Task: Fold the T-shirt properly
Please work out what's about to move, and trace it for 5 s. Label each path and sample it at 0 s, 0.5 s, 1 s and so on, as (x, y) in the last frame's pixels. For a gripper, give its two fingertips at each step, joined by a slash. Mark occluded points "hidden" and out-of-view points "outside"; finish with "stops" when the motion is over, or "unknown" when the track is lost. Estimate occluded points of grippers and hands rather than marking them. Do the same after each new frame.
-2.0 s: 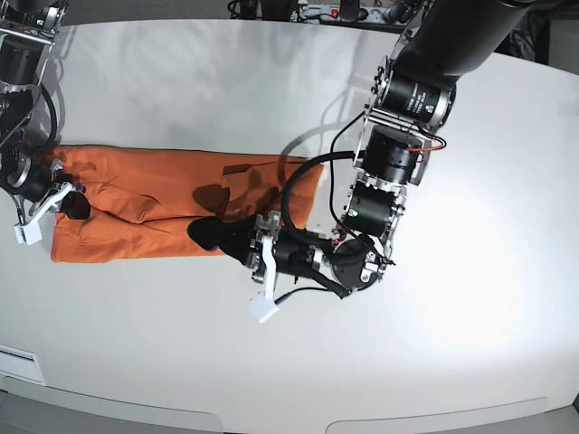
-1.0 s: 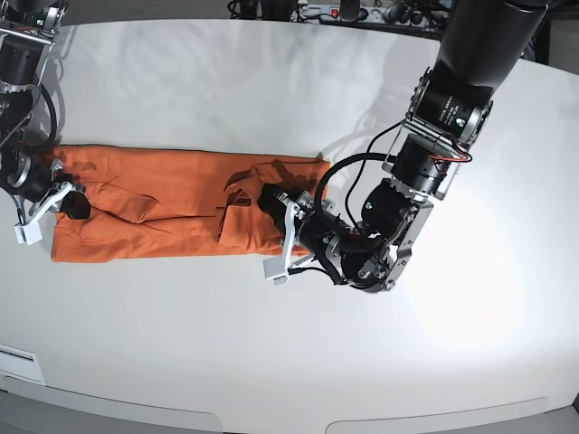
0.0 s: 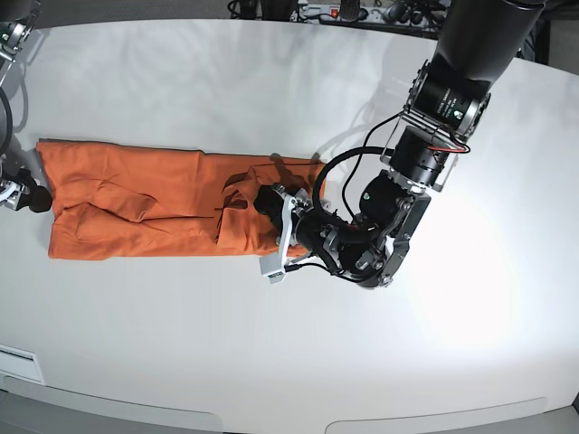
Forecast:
orange T-shirt: (180, 203) (180, 203) (179, 199) (152, 195) (131, 203) (139, 212) (163, 215) (194, 207) (233, 187) (241, 183) (241, 183)
robot's left gripper: (264, 181)/(264, 181) (263, 182)/(263, 181) (260, 187)/(260, 187) (239, 229)/(238, 228) (290, 236)/(289, 236) (330, 238)/(329, 238) (328, 232)/(328, 232) (328, 232)/(327, 232) (327, 232)/(327, 232) (329, 234)/(328, 234) (358, 256)/(357, 256)
robot's right gripper: (46, 214)/(29, 210) (86, 209)/(75, 201) (90, 204)/(88, 204) (58, 208)/(56, 207) (37, 237)/(34, 238) (80, 263)/(78, 265) (146, 260)/(144, 263) (213, 229)/(211, 231) (305, 183)/(290, 216) (309, 184)/(292, 217) (326, 182)/(305, 218)

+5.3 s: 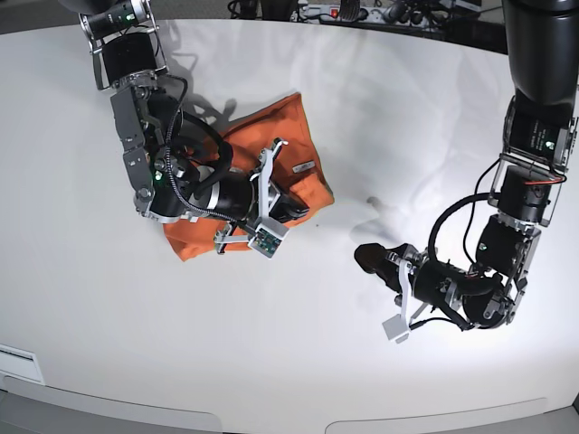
orange T-shirt: (241, 183) (241, 183) (241, 184) (244, 184) (247, 186) (247, 186) (247, 186) (246, 186) (243, 188) (238, 199) (232, 210)
robot's left gripper: (359, 257)/(358, 257) (359, 257)/(359, 257) (359, 257)/(359, 257) (357, 258)/(356, 258) (356, 247)/(355, 246) (353, 248)/(353, 247) (332, 242)/(332, 241) (276, 170)/(276, 169) (279, 132)/(279, 131) (284, 134)/(284, 134) (293, 199)/(293, 198)
robot's right gripper: (311, 207)/(309, 211) (324, 191)/(310, 215) (317, 175)/(311, 191) (323, 204)/(320, 210) (344, 253)/(341, 258) (331, 304)/(303, 327) (284, 307)/(283, 308) (215, 247)/(215, 248) (204, 250)/(203, 251) (194, 238)/(193, 239) (182, 216)/(181, 217)

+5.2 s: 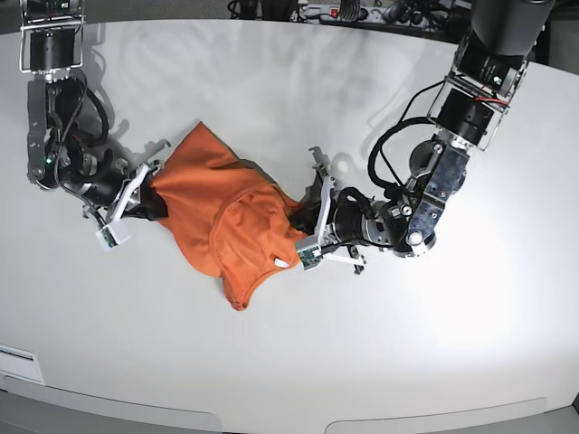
orange T-shirt: (230, 214) (207, 197) (197, 186) stops
robot's left gripper: (301, 218)/(301, 217) (269, 246)/(269, 245) (262, 287)/(261, 286) (281, 286)/(280, 286) (329, 277)/(328, 277) (367, 133)/(367, 133) outside outside outside outside outside
robot's right gripper: (172, 202)/(171, 202) (159, 140)/(158, 141) (147, 127)/(146, 127) (76, 194)/(75, 195) (55, 121)/(54, 121) (57, 35)/(56, 35) outside outside outside outside outside

